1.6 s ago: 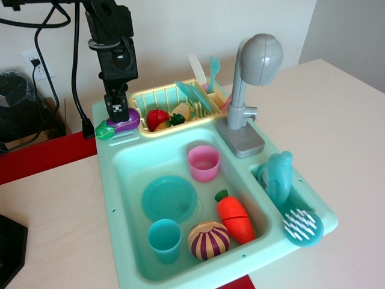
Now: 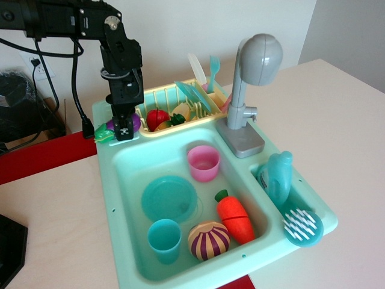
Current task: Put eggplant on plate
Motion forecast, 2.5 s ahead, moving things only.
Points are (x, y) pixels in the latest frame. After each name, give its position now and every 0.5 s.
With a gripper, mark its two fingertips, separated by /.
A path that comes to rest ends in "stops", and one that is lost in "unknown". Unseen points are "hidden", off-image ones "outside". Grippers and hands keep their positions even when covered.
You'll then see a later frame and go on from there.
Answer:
purple toy eggplant: (119, 126) (138, 148) (157, 170) (162, 190) (161, 196) (164, 198)
black robot gripper: (125, 140)/(123, 126) (144, 163)/(142, 148) (163, 185)/(162, 170) (166, 204)/(166, 189) (164, 208)/(165, 194) (161, 208)/(161, 189)

